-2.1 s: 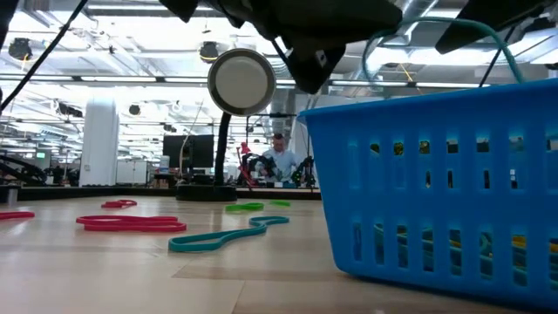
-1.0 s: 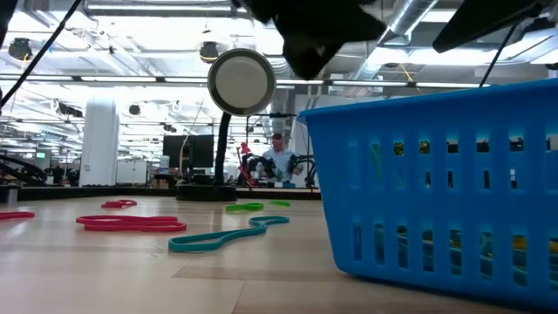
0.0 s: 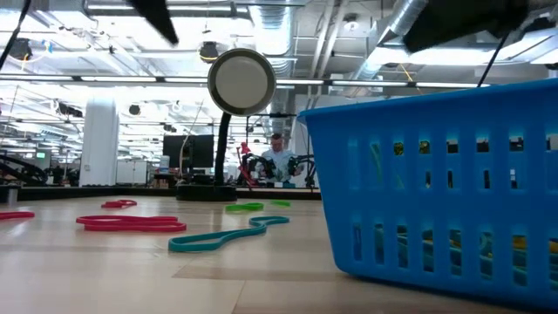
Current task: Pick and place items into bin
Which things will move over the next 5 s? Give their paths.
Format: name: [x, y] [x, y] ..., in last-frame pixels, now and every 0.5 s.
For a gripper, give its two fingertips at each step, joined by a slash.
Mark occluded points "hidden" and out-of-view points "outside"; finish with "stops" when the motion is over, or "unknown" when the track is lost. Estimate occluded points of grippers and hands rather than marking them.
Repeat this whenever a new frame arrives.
teal rubber band: [227, 235] [227, 235] [227, 235] [227, 235] [227, 235] [266, 234] [288, 236] [288, 236] [290, 237] [298, 238] [297, 236]
robot's left gripper: [176, 44]/[176, 44] [210, 95]/[201, 86] [263, 165]/[248, 169] [274, 182]/[256, 192] [279, 204]/[260, 211] [285, 221]/[272, 226] [281, 221]/[267, 226] [287, 214]/[271, 221] [293, 233]/[276, 241] [267, 254]/[257, 257] [266, 238]/[266, 238]
robot's right gripper: [406, 44]/[408, 47] [354, 74]/[356, 77] [378, 64]/[378, 68] [374, 64]/[374, 68] [375, 66]/[375, 69] stops

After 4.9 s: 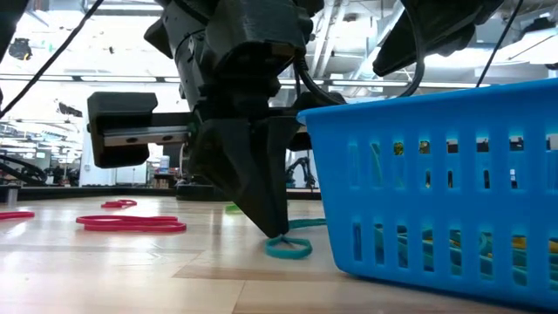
teal rubber band: [449, 222] [449, 222] [449, 224] [449, 226] [450, 231] [452, 242] [453, 249] stops
teal rubber band: [296, 238] [298, 230] hidden hidden hidden hidden [458, 239] [458, 243] stops
robot's left gripper: [266, 249]/[266, 249] [273, 211]/[273, 211] [322, 127]/[322, 127] outside outside [434, 55]/[432, 55] [381, 69]/[370, 80] outside [159, 53]/[155, 53] [142, 126]/[138, 127] [113, 160]/[102, 162]
robot's right gripper: [378, 66]/[378, 70] [378, 66]/[378, 70] [379, 67]/[379, 71] [472, 57]/[469, 60] outside outside/[526, 6] [527, 3]/[520, 11] [414, 87]/[416, 88] [396, 91]/[397, 91] [401, 92]/[403, 93] [388, 82]/[389, 84]

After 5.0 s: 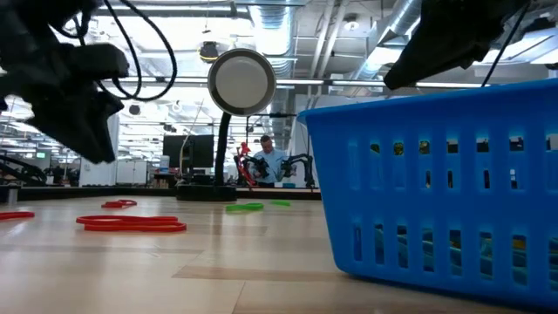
red rubber band: [119, 204] [119, 204] [119, 204] [122, 204] [153, 150] [241, 114] [354, 116] [449, 137] [471, 231] [466, 247] [466, 247]
robot's left gripper: [113, 160]/[102, 162] [112, 202]/[99, 211] [120, 203]/[109, 211] [113, 213]/[106, 216] [153, 172]/[153, 172] outside outside [486, 99]/[486, 99] [455, 133]/[454, 134] [304, 23]/[296, 19] outside
robot's right gripper: [388, 82]/[389, 84] [388, 81]/[389, 84] [389, 82]/[390, 85] [389, 82]/[390, 85] [390, 83]/[391, 85] [390, 83]/[391, 85] [395, 87]/[397, 89] [403, 86]/[404, 88] [413, 96]/[414, 100] [422, 101]/[422, 105] [439, 146]/[438, 146]

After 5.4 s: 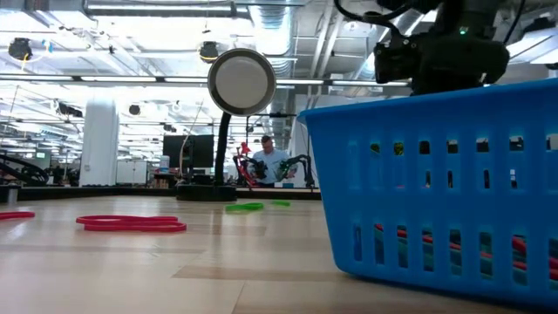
blue plastic basket: [443, 192] [443, 192] [443, 192] [443, 192] [443, 192] [443, 192] [443, 192] [443, 192] [443, 192] [473, 195] [460, 193]
teal rubber band: [453, 249] [453, 249] [453, 249] [453, 249] [453, 249] [453, 249] [453, 249] [453, 249] [453, 249] hidden [480, 240]
teal rubber band: [458, 244] [458, 244] [458, 244] [458, 244] [458, 244] [458, 244] [458, 244] [458, 244] [458, 244] hidden [488, 237]
red rubber band: [466, 247] [466, 247] [466, 247] [466, 247] [466, 247] [466, 247] [466, 247] [466, 247] [466, 247] hidden [506, 231]
red rubber band: hidden hidden hidden [453, 179] [423, 45] [425, 72] [432, 140] [425, 134] [418, 128] [462, 183] [433, 187]
robot's left gripper: outside outside [139, 2]/[131, 0] [137, 5]/[128, 3] stops
robot's right gripper: [426, 160]/[423, 160] [455, 221]/[442, 215] [457, 230]/[450, 228] [436, 174]/[436, 174] outside/[427, 0] [449, 21]/[449, 21] [461, 108]/[450, 132] outside/[551, 128] [448, 84]/[433, 140] [545, 159]/[514, 200] outside/[531, 160]

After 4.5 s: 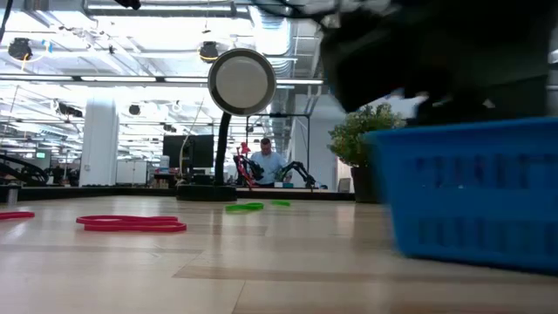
blue plastic basket: [473, 195] [460, 193] stops
red rubber band: [462, 183] [433, 187] [427, 188] stops
red rubber band: [15, 215] [15, 215] [15, 215] [15, 215] [15, 215] [15, 215] [15, 215] [14, 215] [15, 215] [25, 207] [46, 187]
robot's left gripper: [136, 8]/[128, 7] [137, 8]/[129, 7] [134, 9]/[126, 7] [110, 0]/outside [59, 110]/[43, 99] [55, 185]/[39, 180] [50, 202]/[30, 198] [41, 230]/[20, 231] [13, 242]/outside [15, 238]/[2, 241] [77, 197]/[77, 197]
robot's right gripper: [545, 159]/[514, 200] outside/[531, 160] [469, 19]/[442, 70] outside [383, 14]/[374, 33] [368, 50]/[361, 69] stops

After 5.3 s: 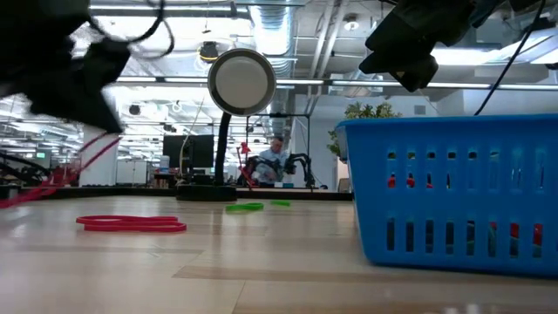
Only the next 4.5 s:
blue plastic basket: [458, 193] [458, 193] [458, 193] [458, 187] [459, 182] [459, 176] [463, 192] stops
teal rubber band: [480, 240] [480, 240] [480, 240] [484, 235] [488, 230] [493, 225] [488, 239] stops
teal rubber band: [488, 237] [488, 237] [488, 237] [492, 233] [496, 229] [500, 224] [497, 237] stops
red rubber band: [506, 231] [506, 231] [506, 231] [510, 227] [514, 222] [519, 218] [532, 229] stops
red rubber band: [59, 174] [216, 48] hidden hidden hidden [399, 52] [432, 105] [353, 44] [389, 62] [425, 92]
robot's left gripper: [121, 139]/[121, 139] outside outside outside outside outside outside outside outside [432, 6]/[432, 6]
robot's right gripper: [369, 47]/[363, 67] [365, 53]/[358, 69] [381, 123]/[387, 124] [400, 135]/[405, 134] stops

